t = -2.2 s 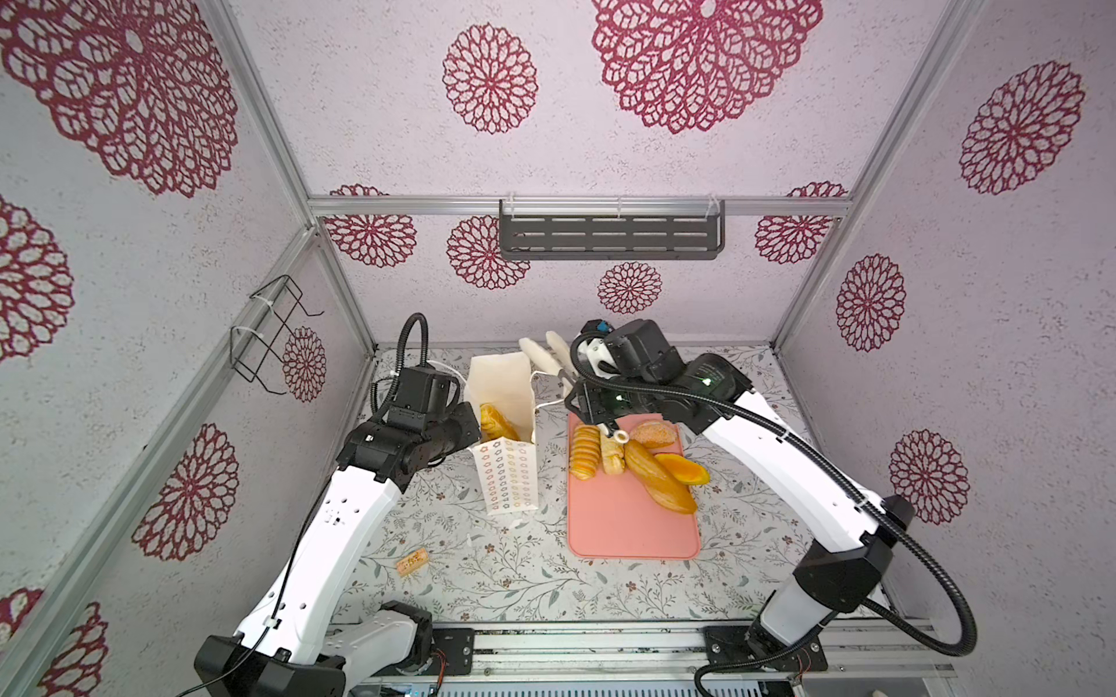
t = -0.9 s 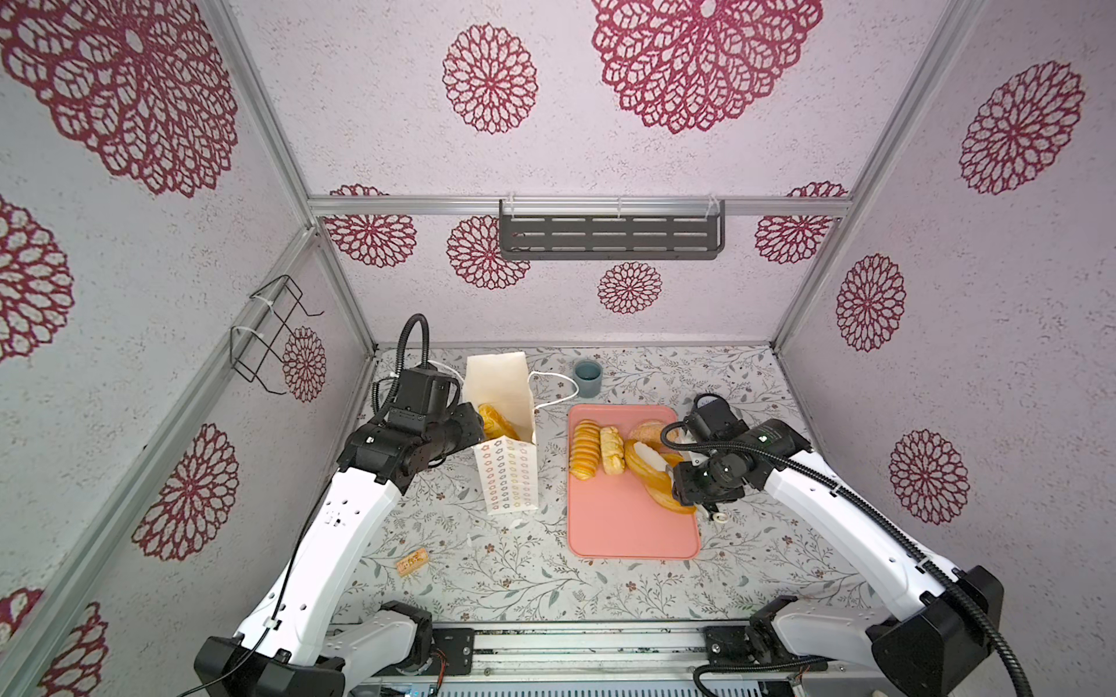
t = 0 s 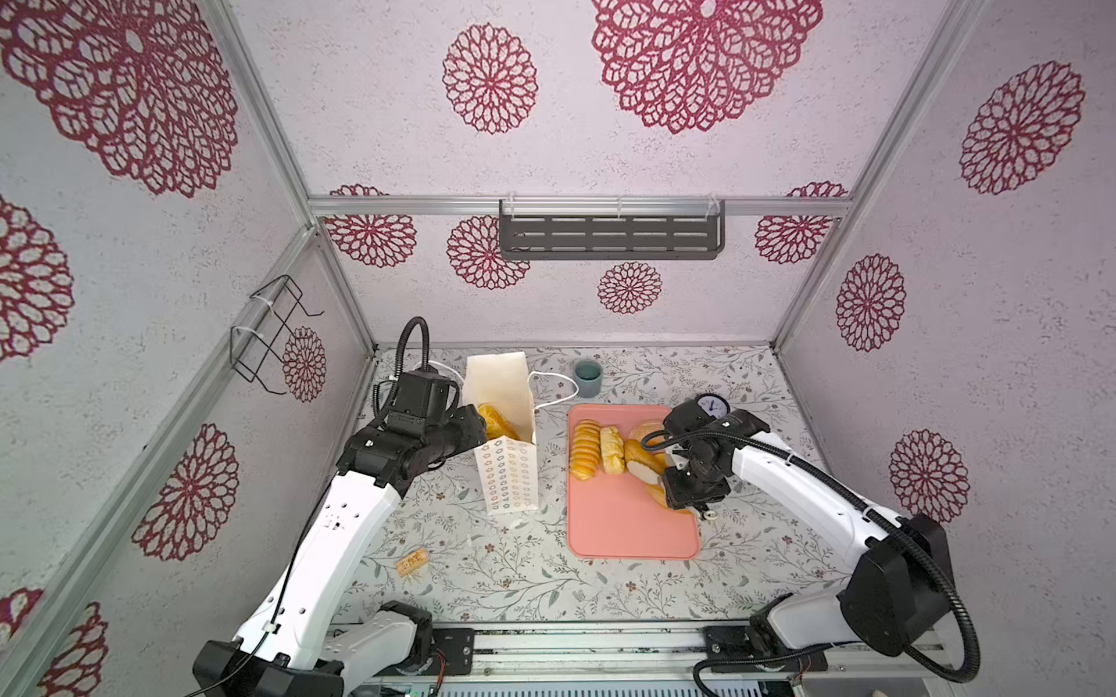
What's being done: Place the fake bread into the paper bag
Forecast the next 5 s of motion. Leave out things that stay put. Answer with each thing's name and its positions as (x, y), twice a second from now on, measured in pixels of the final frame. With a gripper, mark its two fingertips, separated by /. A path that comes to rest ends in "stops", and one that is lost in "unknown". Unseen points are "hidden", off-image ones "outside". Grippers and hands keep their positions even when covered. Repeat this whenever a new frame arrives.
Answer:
long baguette: (659, 477) (658, 477) (654, 473) (650, 464) (647, 434) (628, 370) (570, 316) (516, 328) (504, 356) (502, 371) (504, 386)
white-tipped tongs: (670, 484) (670, 482) (673, 480) (678, 475) (680, 455) (667, 407) (617, 363) (564, 372) (551, 395) (548, 407) (554, 406)
robot's right gripper: (670, 504)/(693, 500) (670, 504)/(686, 500) (673, 500)/(685, 497) (677, 492)/(688, 490) (677, 476)/(688, 475) (662, 413)/(673, 413) (607, 363)/(613, 364) (545, 390)/(552, 390) (538, 413)/(547, 412) (541, 423)/(550, 422) (540, 423)/(554, 421)

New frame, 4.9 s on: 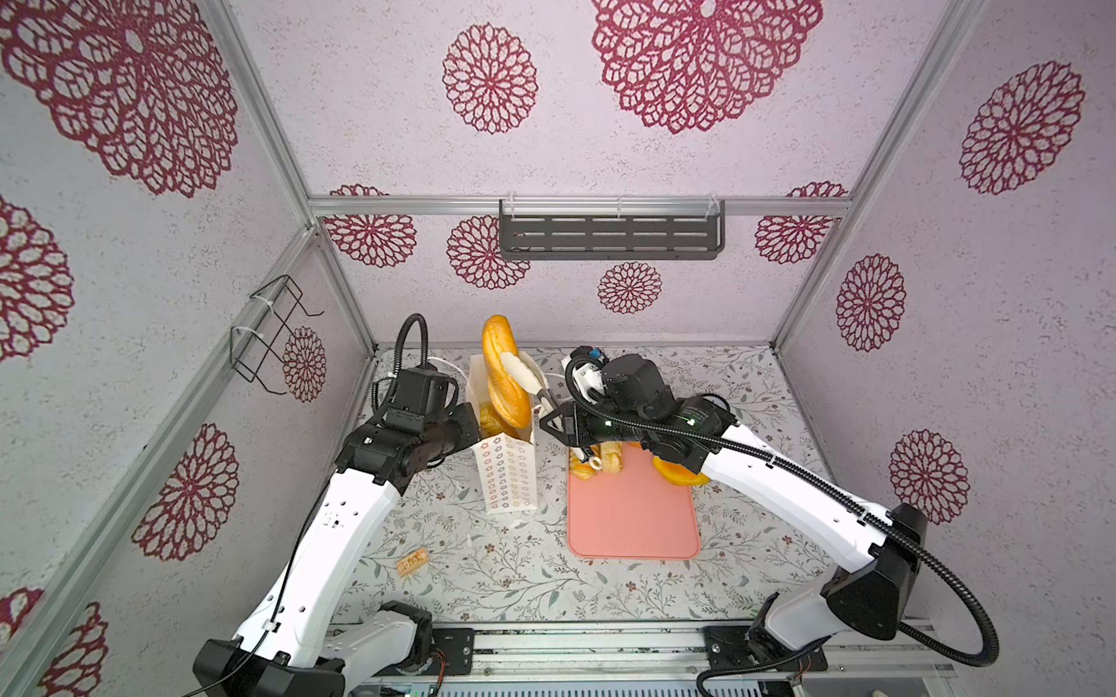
long baguette: (504, 375) (503, 415) stops
small pale bread roll: (610, 448) (610, 448) (610, 448) (610, 448) (610, 448) (610, 448) (612, 445) (619, 414) (611, 378) (566, 376) (521, 375)
white-tipped tongs: (549, 408) (565, 400) (650, 396) (661, 454) (640, 471) (634, 476) (636, 478) (648, 458) (644, 430) (603, 430) (563, 430)
robot's right gripper: (541, 423)/(552, 421) (549, 418)/(563, 415) (637, 404)/(651, 404) (652, 471)/(669, 472) (633, 487)/(656, 488) (624, 493)/(645, 495) (631, 498)/(643, 499) (644, 489)/(655, 490) (631, 426)/(641, 426) (560, 432)/(571, 430) (553, 446)/(566, 442)

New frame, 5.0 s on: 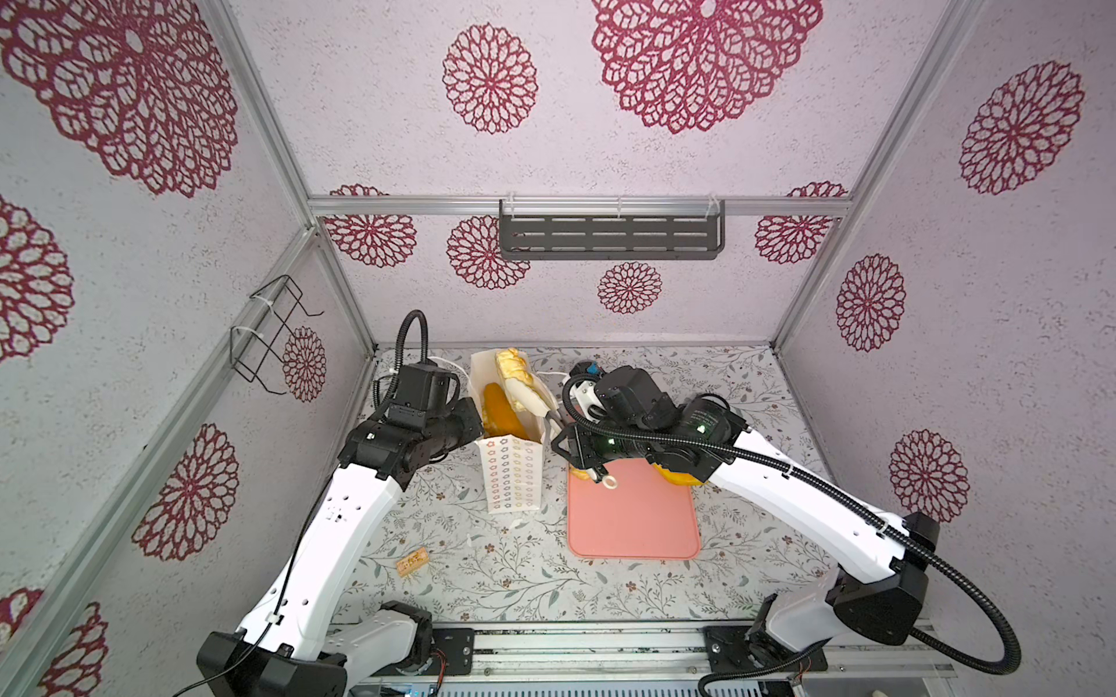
small pale bread roll: (518, 375) (527, 421) (528, 430) stops
orange oval bread: (680, 469) (680, 469) (680, 469) (680, 469) (680, 469) (679, 468) (677, 467) (677, 467) (681, 458) (668, 405) (588, 355)
white-tipped tongs: (560, 430) (570, 423) (611, 440) (660, 464) (709, 487) (716, 490) (713, 489) (710, 488) (718, 484) (711, 440) (641, 395)
robot's right gripper: (553, 446)/(566, 442) (555, 443)/(573, 438) (673, 418)/(690, 420) (712, 497)/(727, 506) (703, 505)/(718, 520) (699, 499)/(714, 517) (695, 500)/(708, 515) (692, 499)/(703, 513) (696, 500)/(702, 508) (706, 447)/(714, 452) (619, 401)/(628, 400)

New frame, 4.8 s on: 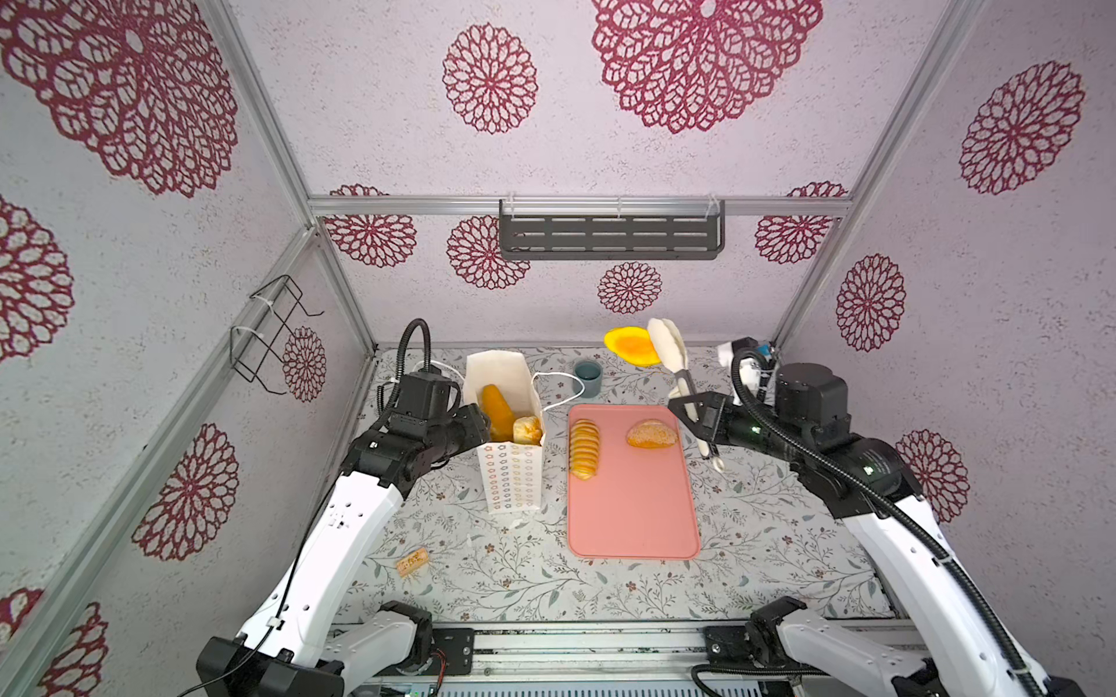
orange oval bread: (636, 347) (514, 368) (513, 394) hidden hidden hidden hidden hidden hidden hidden hidden
white-tipped tongs: (687, 394) (572, 396) (563, 416) (561, 416) (649, 391) (631, 462) (609, 476) (601, 479) (603, 482) (610, 482) (615, 479)
robot's right gripper: (668, 404)/(676, 406) (563, 410)/(574, 405) (559, 430)/(569, 423) (552, 435)/(571, 420) (634, 404)/(654, 399) (625, 481)/(645, 481) (598, 489)/(622, 488) (590, 492)/(613, 491) (595, 496)/(614, 495) (609, 495)/(630, 494) (605, 496)/(630, 493)

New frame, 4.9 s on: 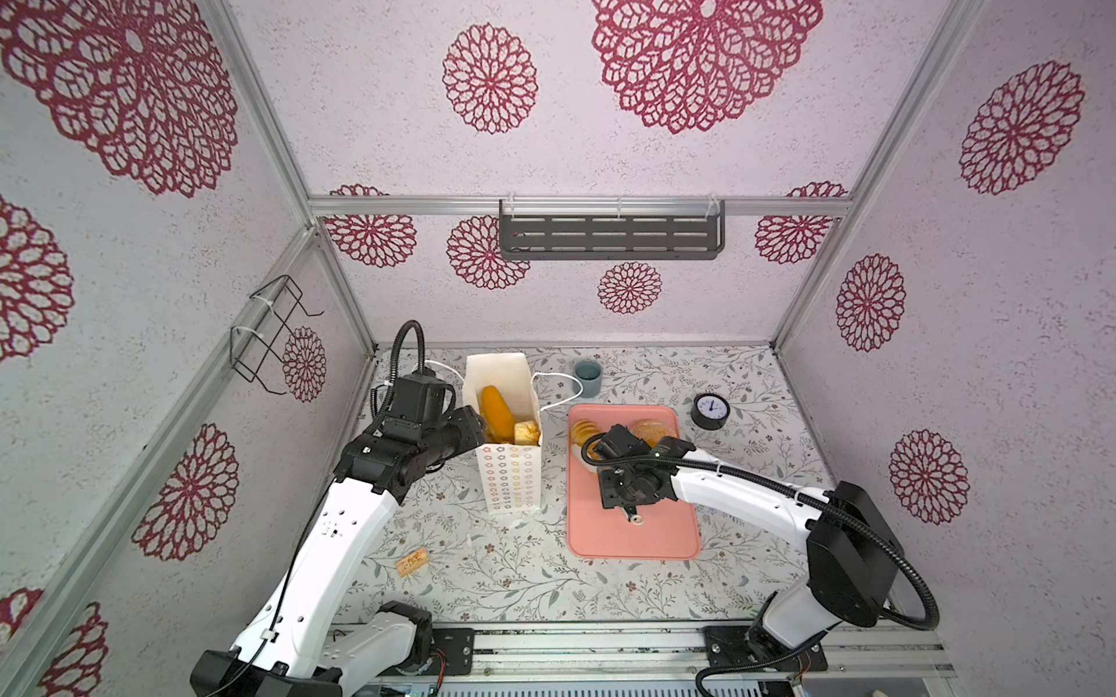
ridged bread loaf: (595, 446) (596, 442) (598, 435) (610, 386) (566, 359) (520, 374) (509, 395) (499, 407) stops
white-tipped tongs: (614, 479) (617, 478) (623, 476) (637, 442) (602, 423) (565, 427) (554, 427) (609, 409) (661, 434) (689, 459) (684, 444)
robot's right gripper: (605, 495)/(630, 492) (611, 498)/(629, 496) (619, 490)/(632, 489) (642, 459)/(654, 459) (592, 421)/(604, 420) (548, 445)/(560, 443) (540, 444)/(561, 441) (572, 424)/(591, 422) (677, 454)/(696, 458) (679, 478)/(697, 485) (674, 454)/(691, 461)

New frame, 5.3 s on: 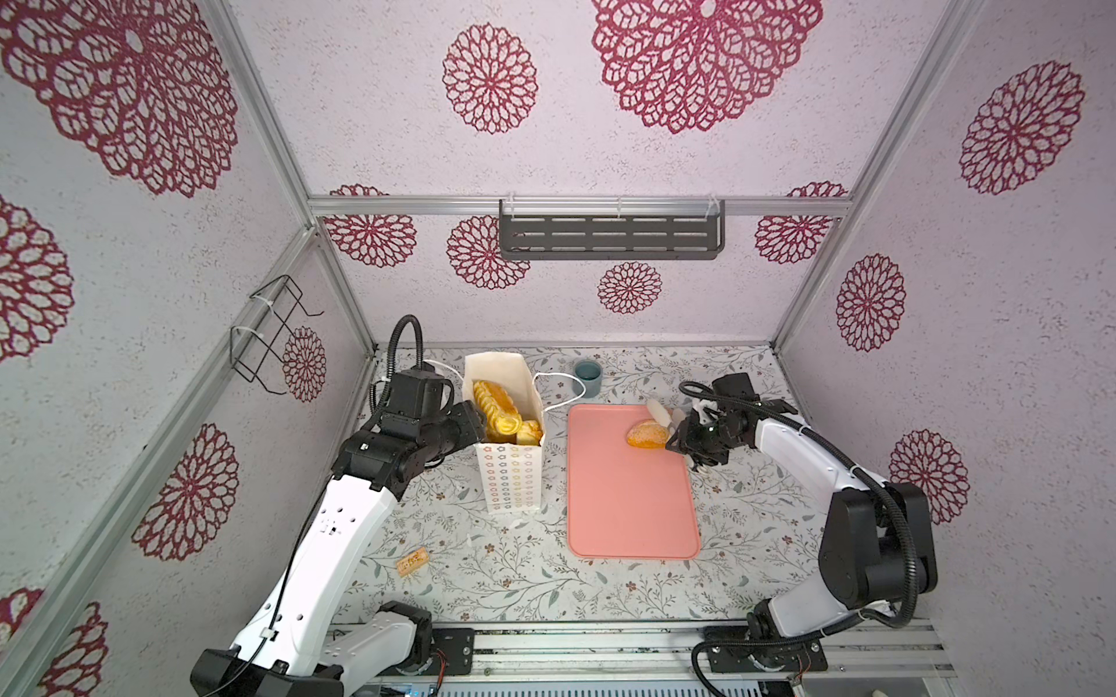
light oval bun: (650, 436) (650, 437) (647, 436) (647, 437) (645, 439) (640, 448) (630, 457) (633, 455) (635, 453) (635, 448) (633, 437)
white-tipped tongs: (677, 432) (673, 441) (664, 457) (675, 434) (670, 436) (664, 450) (656, 464) (664, 469) (673, 497) (666, 488) (652, 453)
robot's right gripper: (668, 446)/(684, 454) (663, 458)/(679, 465) (655, 472)/(672, 479) (664, 449)/(681, 455) (660, 451)/(676, 458) (655, 467)/(670, 473) (644, 480)/(660, 485) (655, 487)/(672, 493) (665, 515)/(686, 520) (662, 509)/(684, 513) (648, 472)/(666, 473)

